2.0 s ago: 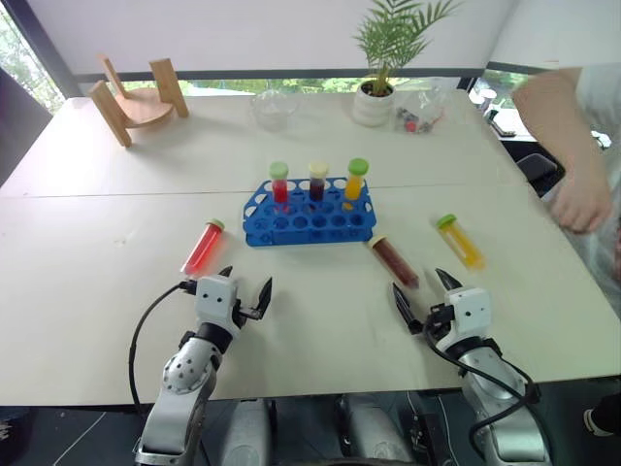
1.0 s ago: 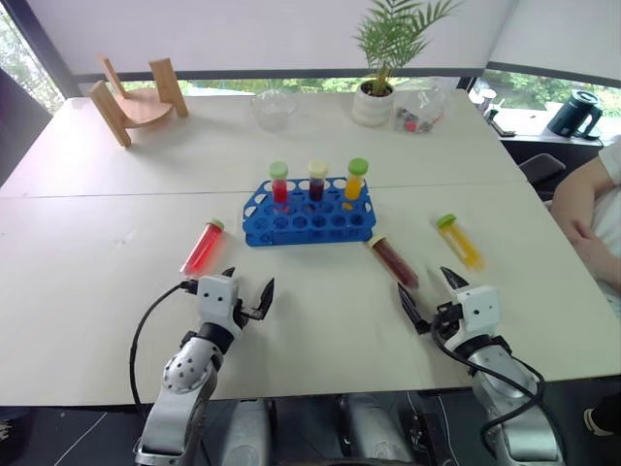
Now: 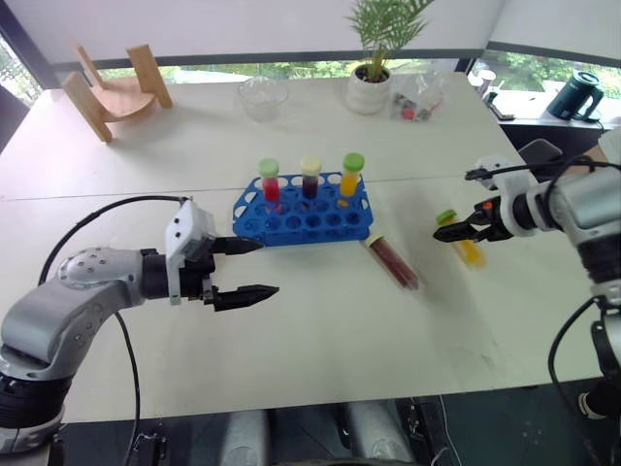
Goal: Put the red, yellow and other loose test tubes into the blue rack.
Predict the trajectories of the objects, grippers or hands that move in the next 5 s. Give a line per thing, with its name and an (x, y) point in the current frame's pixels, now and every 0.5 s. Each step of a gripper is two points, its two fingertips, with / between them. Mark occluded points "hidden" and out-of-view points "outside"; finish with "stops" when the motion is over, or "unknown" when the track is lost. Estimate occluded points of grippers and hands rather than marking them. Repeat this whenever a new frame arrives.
yellow test tube with green cap: (461, 239) (459, 235) (392, 163) (351, 180) (346, 187) (347, 202) (344, 206) (344, 206) (344, 206) (344, 206) hidden
brown test tube with cream cap: (392, 260) (389, 259) (391, 259) (384, 257) (382, 257) (382, 257) (381, 256) (369, 258) (347, 260) (289, 223) (296, 190)
left gripper: (265, 245)/(279, 288) (257, 248)/(278, 291) (253, 246)/(276, 286) (260, 240)/(281, 282) (258, 245)/(280, 285) (260, 247)/(281, 288) (267, 251)/(288, 292) (264, 251)/(286, 291) (252, 249)/(275, 288) (233, 250)/(255, 287) (229, 248)/(251, 285)
right gripper: (433, 235)/(460, 219) (438, 233)/(453, 217) (374, 158)/(393, 144) (338, 167)/(362, 160) (333, 176)/(355, 169) (325, 192)/(352, 176) (380, 227)/(403, 199) (368, 260)/(385, 234) (336, 266)/(351, 241) (275, 226)/(295, 208) (280, 179)/(303, 171)

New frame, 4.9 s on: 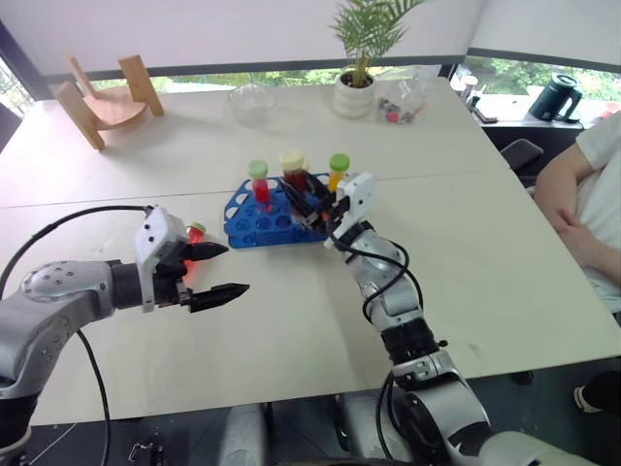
yellow test tube with green cap: hidden hidden (346, 204) (347, 204) (346, 203) (346, 205) (348, 207) (352, 207) (355, 207) stops
brown test tube with cream cap: (296, 189) (298, 192) (302, 192) (303, 193) (303, 196) (305, 204) (307, 209) (311, 209) (315, 210) stops
red test tube with green cap: (190, 252) (192, 251) (194, 251) (195, 251) (195, 252) (197, 251) (200, 245) (206, 230) (212, 216) (265, 195) (278, 193)
left gripper: (229, 249)/(250, 285) (230, 248)/(251, 284) (232, 248)/(253, 284) (235, 248)/(257, 286) (237, 248)/(259, 286) (235, 243)/(259, 280) (223, 224)/(248, 252) (222, 215)/(239, 233) (221, 206)/(230, 214) (261, 181)/(279, 189) (271, 177)/(293, 185)
right gripper: (279, 179)/(303, 170) (282, 181)/(305, 174) (286, 180)/(310, 175) (289, 180)/(312, 177) (289, 183)/(312, 180) (287, 213)/(316, 197) (305, 249)/(330, 216) (328, 258)/(343, 212) (351, 266)/(356, 208) (347, 260)/(357, 202) (342, 256)/(355, 199)

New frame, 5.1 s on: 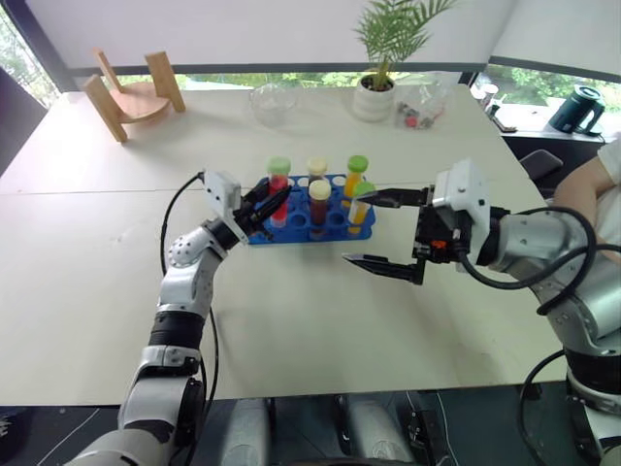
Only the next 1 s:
red test tube with green cap: (278, 193) (279, 202) (278, 212)
left gripper: (271, 178)/(293, 185) (272, 187)/(292, 196) (224, 200)/(249, 233)
right gripper: (342, 255)/(354, 198) (341, 254)/(355, 197) (359, 261)/(376, 209)

